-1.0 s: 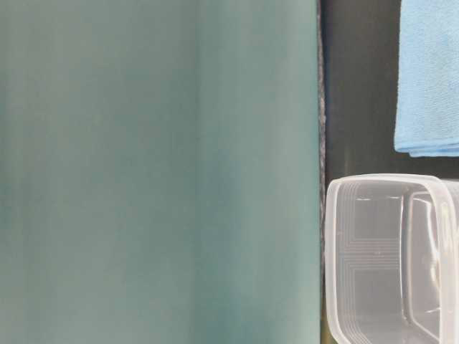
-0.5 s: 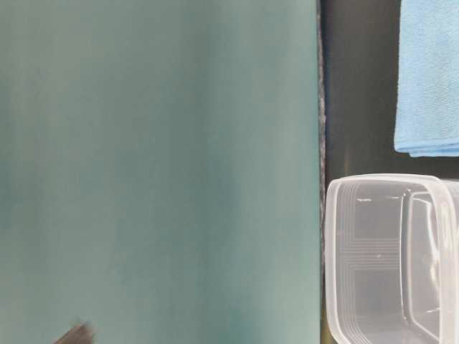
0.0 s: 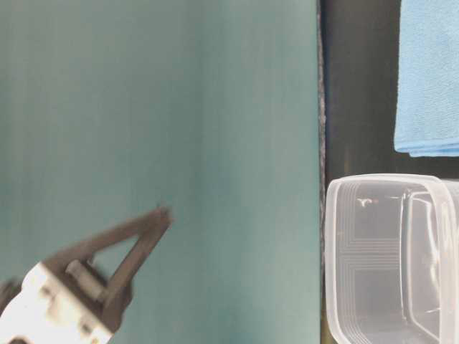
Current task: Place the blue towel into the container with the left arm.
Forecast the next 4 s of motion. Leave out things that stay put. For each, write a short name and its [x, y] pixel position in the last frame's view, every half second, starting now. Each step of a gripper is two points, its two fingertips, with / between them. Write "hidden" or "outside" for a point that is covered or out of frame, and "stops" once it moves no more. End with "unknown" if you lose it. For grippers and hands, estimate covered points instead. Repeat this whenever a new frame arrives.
blue towel: [432, 73] [432, 73] [432, 73] [435, 70] [316, 90] [279, 188] [320, 256] [375, 265] [419, 272]
robot gripper: [165, 209]/[170, 216] [308, 91]/[310, 98] [456, 64]/[456, 73] [458, 67]/[458, 74] [299, 98]/[301, 104] [246, 204]/[249, 209] [227, 273]/[230, 280] [178, 282]/[180, 290] [139, 290]/[141, 298]

